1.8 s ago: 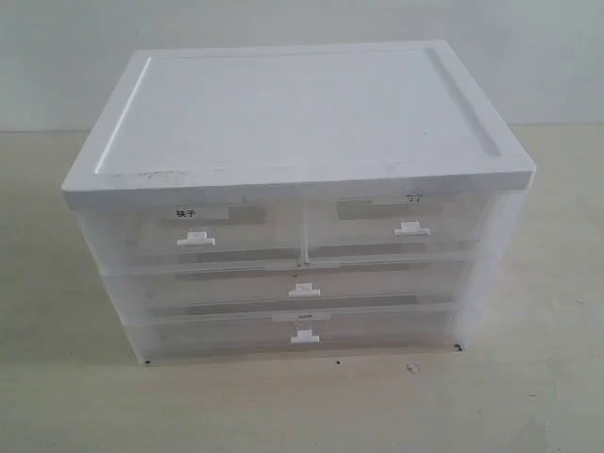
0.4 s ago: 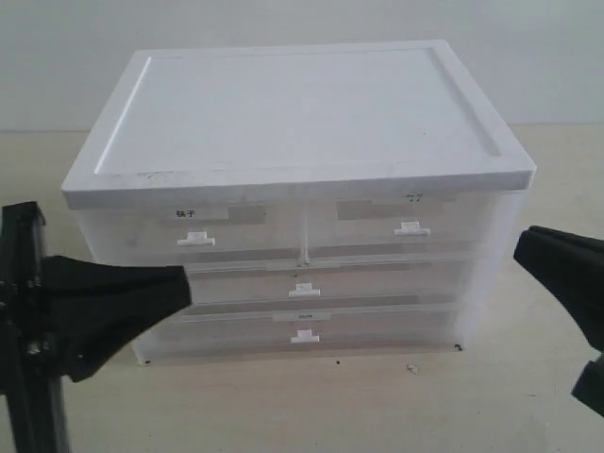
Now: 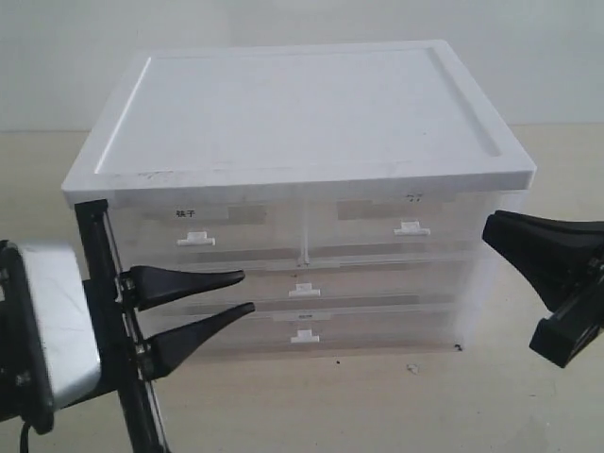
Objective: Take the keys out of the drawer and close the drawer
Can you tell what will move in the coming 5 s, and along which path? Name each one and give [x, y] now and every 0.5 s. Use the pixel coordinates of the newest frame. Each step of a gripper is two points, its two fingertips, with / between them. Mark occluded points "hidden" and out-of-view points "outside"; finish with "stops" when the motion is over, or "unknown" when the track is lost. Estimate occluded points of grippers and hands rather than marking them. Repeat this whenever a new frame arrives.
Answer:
small clear plastic drawer: [195, 229] [195, 229] [195, 228] [193, 224] [192, 222] [187, 236] [181, 252] stops
robot's left gripper: [243, 273]/[252, 305] [243, 216]/[255, 260] [243, 224]/[245, 265] [212, 219]/[219, 258] [201, 221]/[203, 233] [195, 269]/[196, 274] [186, 351]/[186, 357] [242, 270]/[246, 279] [316, 125]/[337, 156] [333, 173]/[336, 179] [85, 210]/[88, 281]

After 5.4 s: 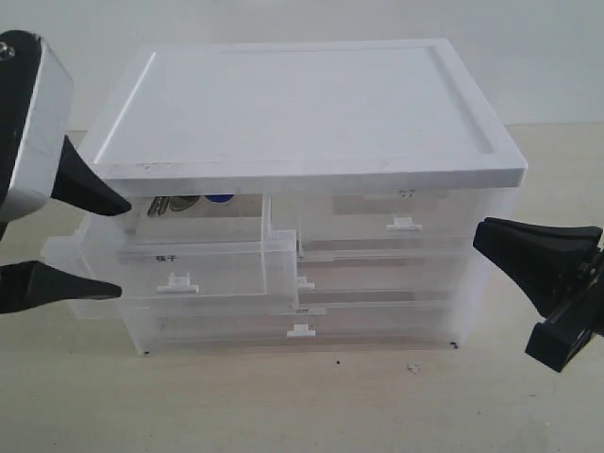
white plastic drawer cabinet: [296, 189] [296, 189] [301, 202] [303, 208] [303, 208] [303, 208] [302, 209] [300, 210] [300, 210] [299, 206] [295, 196]
small clear plastic drawer: [177, 254] [171, 268] [170, 299] [175, 311] [175, 311] [173, 313] [170, 321] [169, 328] [170, 334] [158, 324] [149, 303]
bunch of keys with blue fob: [192, 193] [190, 204] [185, 232] [186, 244] [186, 244] [185, 245] [182, 254] [178, 264] [178, 266] [173, 260] [170, 242]
robot's left gripper: [129, 210]/[119, 288] [138, 295]/[136, 305] [124, 332]/[121, 343] [151, 314]/[130, 410] [161, 186]/[176, 265] [123, 313]/[103, 404] [127, 361]/[124, 373] [111, 379]/[107, 398] [165, 269]/[176, 348] [170, 247]/[194, 307] [171, 230]/[193, 290]
robot's right gripper: [475, 229]/[475, 229] [475, 230]/[475, 230] [475, 230]/[475, 230] [478, 227]/[478, 227] [486, 220]/[486, 220] stops

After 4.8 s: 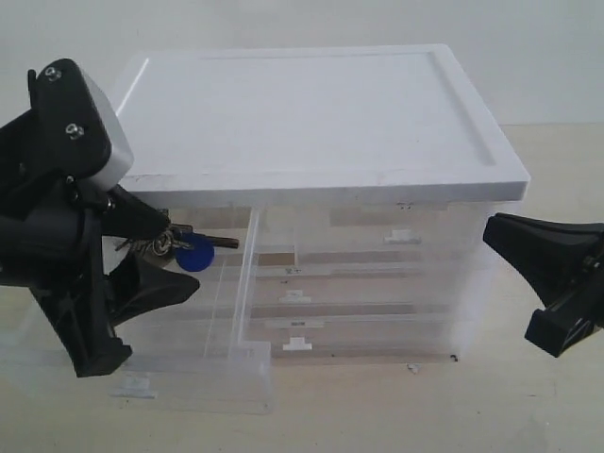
white plastic drawer cabinet: [295, 197] [293, 193] [293, 192] [294, 191] [295, 186] stops
small clear plastic drawer: [149, 307] [148, 296] [146, 292] [152, 290] [158, 279] [161, 270] [160, 270] [157, 279] [151, 295] [150, 300] [149, 304]
bunch of keys with blue fob: [170, 245] [171, 238] [172, 234] [174, 235] [180, 223] [185, 215] [185, 216] [181, 225] [174, 245] [170, 267] [167, 289]
robot's left gripper: [168, 229]/[193, 287] [182, 225]/[199, 286] [182, 287]/[183, 292] [207, 227]/[208, 234] [207, 241]/[208, 249] [105, 321]/[104, 330] [134, 301]/[122, 359] [137, 330]/[135, 341] [128, 353]/[125, 364] [150, 298]/[140, 407] [164, 264]/[182, 332]

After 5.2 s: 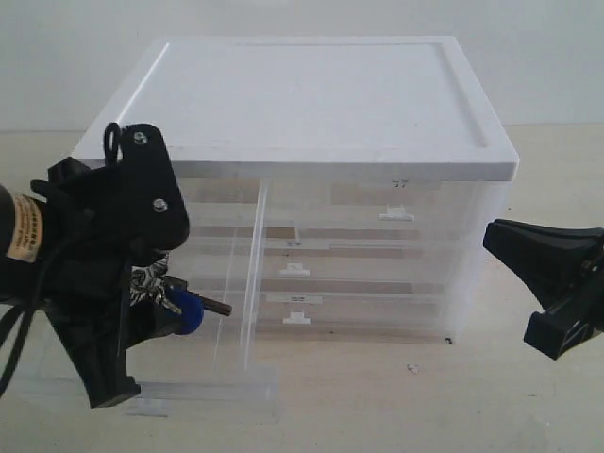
bunch of keys with blue fob: [165, 298] [175, 278] [157, 302] [173, 260] [226, 202] [324, 216] [336, 238] [320, 237] [307, 256] [300, 300] [294, 351]
robot's left gripper: [164, 261]/[180, 325] [172, 252]/[178, 274] [150, 227]/[156, 252] [152, 163]/[161, 189] [234, 81]/[244, 113] [339, 135]/[349, 161] [335, 167]/[343, 192] [305, 173]/[313, 196] [302, 172]/[309, 195] [302, 177]/[314, 215] [192, 305]/[192, 314]

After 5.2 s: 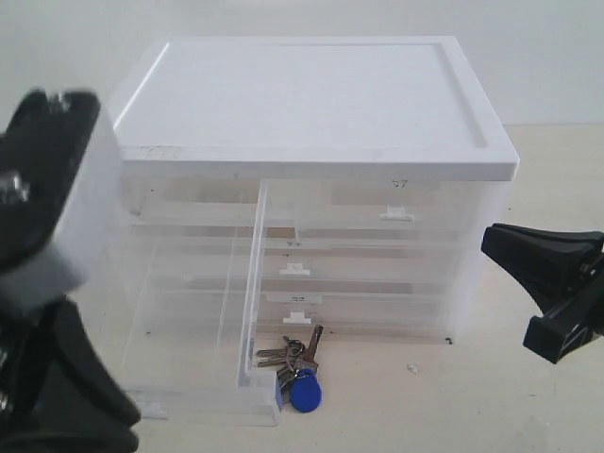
white plastic drawer cabinet: [296, 182] [297, 178] [298, 175] [298, 172] stops
small clear plastic drawer: [149, 306] [151, 282] [154, 258] [156, 235] [179, 206] [190, 185] stops
robot's left gripper: [130, 426]/[128, 436] [114, 405]/[114, 412] [109, 352]/[110, 359] [113, 271]/[114, 276] [160, 204]/[161, 209] [191, 179]/[193, 184] [186, 184]/[188, 189] [175, 215]/[177, 219] [171, 202]/[173, 206] [179, 136]/[183, 141] outside
robot's right gripper: [484, 234]/[484, 234] [482, 237]/[482, 237] [482, 237]/[482, 237] [481, 238]/[481, 238] [481, 238]/[481, 238] [481, 238]/[481, 238] [481, 240]/[481, 240] [480, 242]/[480, 242] [480, 242]/[480, 242] [493, 226]/[493, 226] [583, 196]/[583, 196]

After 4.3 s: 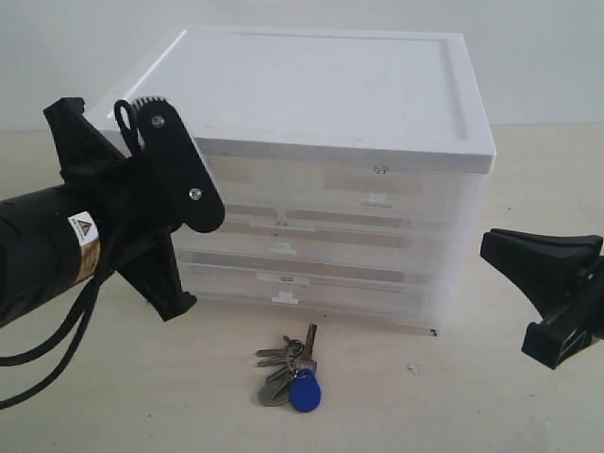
white plastic drawer cabinet: [296, 170] [298, 170] [299, 170] [308, 170] [327, 172] [295, 172] stops
small clear plastic drawer: [188, 180] [190, 180] [191, 180] [203, 183] [230, 189] [194, 187] stops
robot's left gripper: [188, 185]/[191, 189] outside [96, 119]/[99, 119] [136, 163]/[139, 164] [135, 163]/[138, 163] [114, 168]/[118, 168] [112, 196]/[116, 197] [102, 182]/[106, 182] outside outside outside
robot's right gripper: [483, 239]/[483, 239] [551, 195]/[551, 195] [580, 192]/[580, 192] [513, 191]/[513, 191] [538, 164]/[538, 164] [463, 180]/[463, 180] [463, 180]/[463, 180] [464, 182]/[464, 182] [552, 150]/[552, 150] outside outside

